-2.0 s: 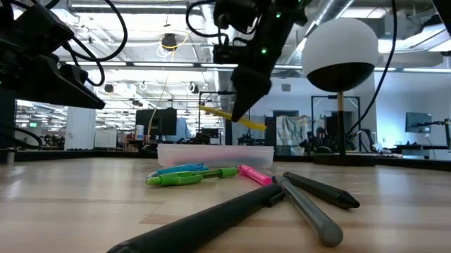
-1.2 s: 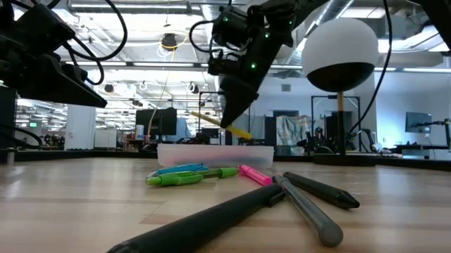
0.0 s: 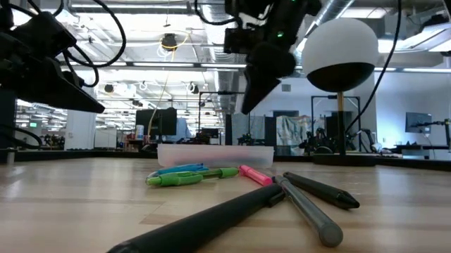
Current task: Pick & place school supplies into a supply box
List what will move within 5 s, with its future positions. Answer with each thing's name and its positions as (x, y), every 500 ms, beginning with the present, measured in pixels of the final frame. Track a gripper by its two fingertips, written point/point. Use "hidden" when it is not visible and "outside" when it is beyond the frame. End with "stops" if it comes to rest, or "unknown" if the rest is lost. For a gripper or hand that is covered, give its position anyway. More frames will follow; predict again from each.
blue pen: (179, 170) (179, 170) (179, 170) (179, 170) (179, 170) (179, 170) (169, 171) (155, 171) (147, 171) (151, 170) (151, 170)
robot's left gripper: (103, 109)/(98, 107) (106, 125)/(104, 124) (146, 119)/(144, 117) (177, 146)/(179, 145) (184, 147)/(189, 146) (186, 158)/(195, 156) (189, 180)/(200, 181) (168, 176)/(168, 183) (143, 182)/(133, 188) (148, 183)/(142, 187) (140, 183)/(137, 186)
robot's right gripper: (244, 113)/(243, 112) (272, 76)/(269, 79) (305, 39)/(298, 45) (323, 41)/(317, 46) (324, 42)/(317, 46) (324, 43)/(318, 48) (325, 45)/(318, 50) (325, 48)/(318, 52) (326, 52)/(319, 56) (327, 56)/(320, 60) (328, 59)/(320, 63)

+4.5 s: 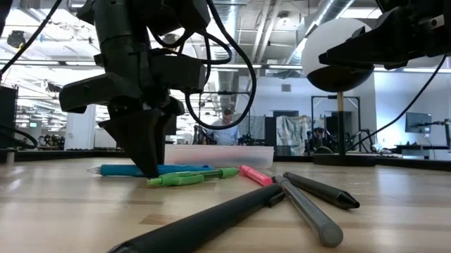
blue pen: (151, 170) (151, 170) (151, 170) (151, 169) (161, 152) (176, 139) (200, 133) (216, 131) (219, 134) hidden hidden
robot's left gripper: (148, 183)/(142, 187) (140, 183)/(137, 186) (140, 184)/(137, 187) (140, 184)/(138, 186) (151, 172)/(148, 174) (181, 125)/(179, 128) (200, 128)/(200, 130) (211, 132)/(211, 133) (215, 131)/(217, 133) (197, 134)/(195, 136) (187, 123)/(180, 126)
robot's right gripper: (327, 56)/(320, 60) (328, 59)/(320, 63) (328, 59)/(320, 63) (328, 61)/(321, 64) (328, 63)/(321, 66) (329, 67)/(322, 70) (330, 70)/(323, 72) (331, 75)/(324, 78) (331, 75)/(324, 78) (331, 75)/(324, 79) (333, 91)/(327, 95)

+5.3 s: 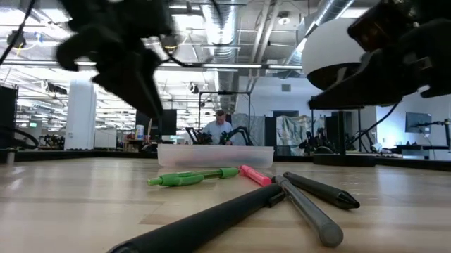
black pen: (323, 190) (323, 190) (323, 190) (327, 190) (340, 189) (352, 185) (354, 183) (353, 183) (351, 182) stops
robot's left gripper: (162, 114)/(156, 117) (130, 116)/(125, 117) (122, 113)/(116, 114) stops
robot's right gripper: (316, 105)/(310, 107) (262, 132)/(257, 128) (290, 137)/(280, 136) (295, 172)/(284, 169) (305, 184)/(296, 181) (324, 181)/(318, 178) (336, 161)/(328, 158) (357, 160)/(340, 157) (367, 193)/(349, 186) (361, 195)/(357, 194) (361, 195)/(357, 194)

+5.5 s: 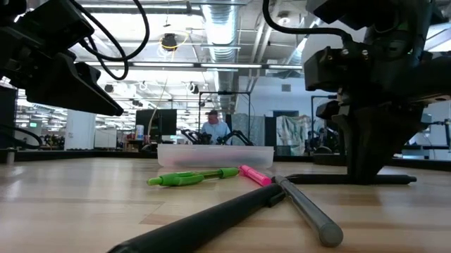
green pen: (192, 176) (192, 176) (192, 176) (192, 176) (192, 176) (192, 176) (192, 176) (193, 176) (193, 176) (184, 176) (164, 175)
black pen: (350, 179) (308, 147) (258, 124) (231, 133) hidden hidden hidden hidden hidden hidden hidden
robot's left gripper: (122, 112)/(116, 112) (121, 114)/(114, 114) (121, 114)/(115, 114) (120, 115)/(114, 117) (121, 115)/(115, 116) (128, 102)/(123, 98) (157, 112)/(155, 106) (217, 137)/(222, 138) (218, 170)/(226, 174) (187, 187)/(188, 197) (122, 194)/(107, 205)
robot's right gripper: (363, 196)/(361, 195) (333, 155)/(332, 155) (237, 114)/(237, 113) (226, 139)/(226, 138) (223, 137)/(224, 136) (237, 124)/(238, 122) (267, 96)/(266, 96) (301, 110)/(298, 109) (313, 108)/(309, 107) stops

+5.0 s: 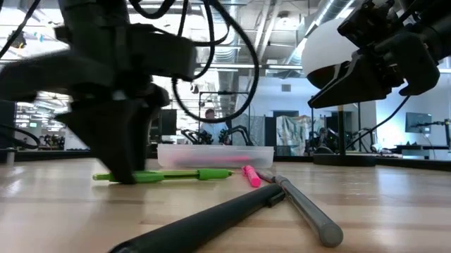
green pen: (163, 175) (163, 175) (163, 175) (163, 175) (163, 175) (163, 175) (163, 175) (162, 174) (161, 174) (158, 171) (156, 155)
robot's left gripper: (116, 193)/(100, 204) (65, 186)/(39, 195) (80, 186)/(57, 195) (130, 144)/(119, 146) (181, 140)/(180, 139) (185, 163)/(184, 165) (169, 188)/(166, 193) (142, 194)/(139, 196) (136, 192)/(133, 193) (141, 186)/(138, 187) (143, 158)/(141, 159)
robot's right gripper: (313, 106)/(309, 106) (316, 105)/(312, 105) (316, 105)/(312, 105) (316, 104)/(311, 104) (320, 103)/(314, 103) (322, 106)/(316, 106) (323, 109)/(317, 108) stops

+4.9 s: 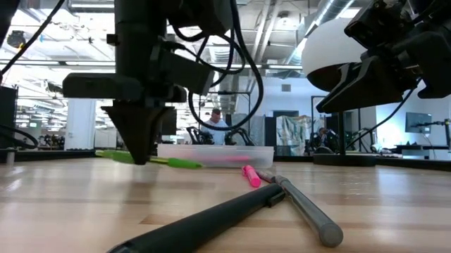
green pen: (149, 160) (184, 138) (199, 133) (204, 135) hidden hidden hidden hidden hidden hidden hidden
robot's left gripper: (140, 162)/(138, 163) (175, 140)/(174, 142) (192, 133)/(192, 134) (201, 138)/(201, 139) (205, 137)/(205, 139) (208, 122)/(208, 126) (180, 63)/(178, 66) (131, 79)/(130, 81) (117, 78)/(117, 81) (116, 80)/(115, 83) (115, 82)/(114, 85)
robot's right gripper: (324, 111)/(318, 111) (324, 111)/(318, 111) (324, 112)/(318, 111) (327, 116)/(321, 115) (327, 116)/(321, 116) (326, 114)/(320, 114) (318, 107)/(312, 108) (267, 116)/(257, 111) (228, 143)/(225, 140) (228, 157)/(228, 155) (230, 176)/(229, 173)

